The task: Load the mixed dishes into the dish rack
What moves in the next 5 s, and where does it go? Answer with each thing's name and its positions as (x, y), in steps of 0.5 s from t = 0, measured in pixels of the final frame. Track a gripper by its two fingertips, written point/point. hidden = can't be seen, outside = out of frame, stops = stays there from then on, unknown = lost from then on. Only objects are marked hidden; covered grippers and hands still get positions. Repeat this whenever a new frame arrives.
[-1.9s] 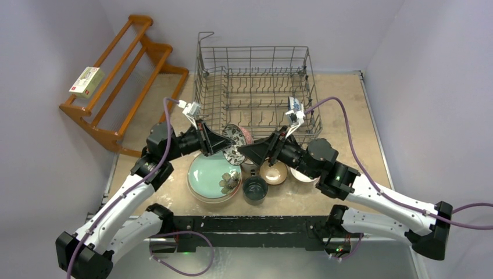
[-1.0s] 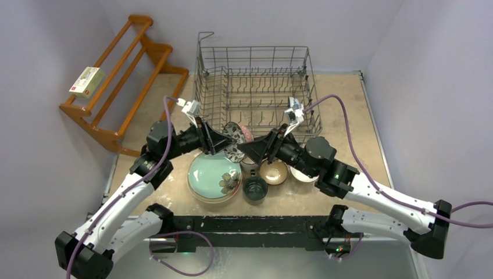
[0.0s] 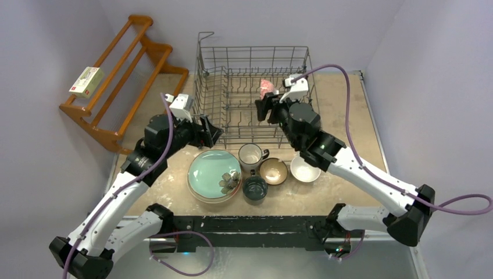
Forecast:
pink patterned bowl: (267, 95) (272, 92) (275, 100) (275, 106) (275, 110) stops
robot's right gripper: (258, 100)/(276, 97) (266, 97)/(283, 93) (270, 98)/(286, 94) (267, 104)/(282, 100) (266, 110)/(280, 108) (266, 110)/(280, 109) (264, 108)/(284, 107) (269, 97)/(282, 96) (264, 99)/(264, 99) (266, 106)/(266, 106) (271, 102)/(271, 102)

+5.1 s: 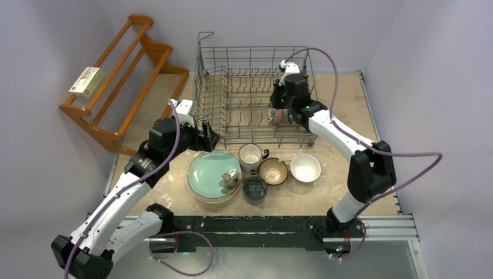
beige bowl with white interior: (305, 168) (305, 168) (305, 168) (305, 168) (305, 168) (305, 168) (305, 169) (306, 171) (307, 173) (308, 176) (309, 180)
robot's right gripper: (271, 98)/(272, 98) (276, 95)/(286, 94) (289, 103)/(312, 103) (296, 120)/(316, 119) (295, 146)/(305, 147) (287, 165)/(296, 165) (291, 170)/(297, 170) (290, 175)/(296, 175) (291, 176)/(295, 176) (293, 176)/(295, 176) (294, 179)/(295, 179)

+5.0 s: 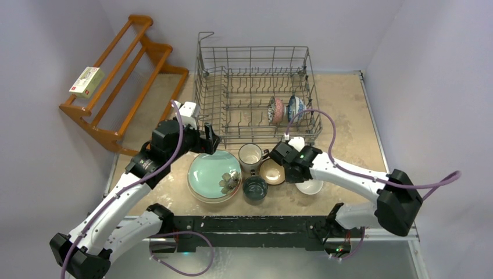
beige bowl with white interior: (309, 180) (304, 175) (284, 164) (258, 158) (234, 152) (229, 150) (229, 150) (229, 149) (230, 148) (230, 144) (233, 135)
robot's left gripper: (201, 133)/(221, 138) (202, 133)/(221, 138) (207, 126)/(226, 132) (206, 129)/(225, 136) (208, 136)/(226, 144) (214, 141)/(226, 147) (217, 146)/(223, 149) (218, 144)/(220, 145) (218, 146)/(220, 146) (219, 136)/(220, 136) (224, 130)/(226, 130)
robot's right gripper: (294, 179)/(295, 179) (292, 172)/(294, 172) (272, 164)/(273, 163) (242, 167)/(242, 166) (234, 171)/(234, 169) (232, 168)/(232, 167) (234, 167)/(234, 166) (230, 166)/(230, 165) (235, 157)/(239, 142) (239, 144)/(260, 125) (237, 143)/(255, 131)

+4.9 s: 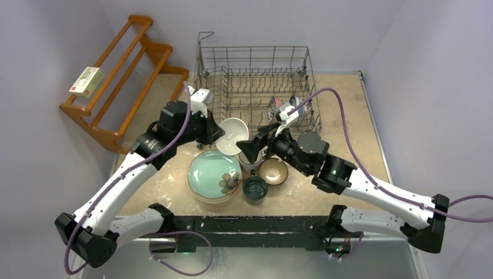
beige bowl with white interior: (232, 136) (235, 131) (237, 131) (239, 130) (237, 130) (234, 129) (231, 132) (235, 121) (246, 101) (250, 95) hidden
robot's left gripper: (223, 131)/(224, 131) (229, 126)/(230, 126) (232, 125)/(233, 125) (232, 124)/(233, 125) (229, 123)/(230, 123) (227, 123)/(228, 123) (223, 120)/(231, 124) (209, 114)/(224, 117) (190, 115)/(208, 117) (188, 130)/(206, 132) (187, 129)/(205, 131)
robot's right gripper: (238, 141)/(257, 128) (242, 141)/(258, 134) (243, 139)/(255, 133) (244, 140)/(252, 134) (240, 138)/(249, 133) (239, 136)/(246, 132) (235, 137)/(244, 133) (236, 125)/(249, 121) (239, 106)/(257, 102) (245, 101)/(262, 97) (249, 96)/(265, 92)

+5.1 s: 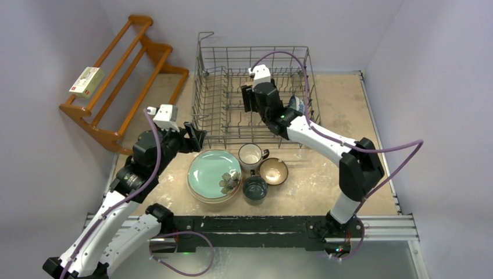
robot's right gripper: (247, 97)/(263, 93) (245, 103)/(260, 98) (243, 102)/(258, 97) (244, 111)/(258, 107) (244, 110)/(258, 106) (244, 108)/(259, 105) (243, 107)/(258, 105) (245, 107)/(259, 106) (244, 107)/(260, 106) (245, 104)/(264, 103) (248, 103)/(263, 103)

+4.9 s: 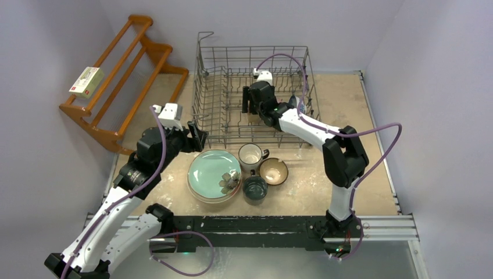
robot's right gripper: (247, 103)/(263, 103) (250, 105)/(265, 105) (251, 105)/(266, 105) (250, 86)/(273, 86) (267, 96)/(291, 95) (283, 127)/(305, 128) (285, 160)/(301, 161) (284, 170)/(293, 172) (284, 173)/(289, 174) (291, 172)/(291, 172) (280, 166)/(280, 166)

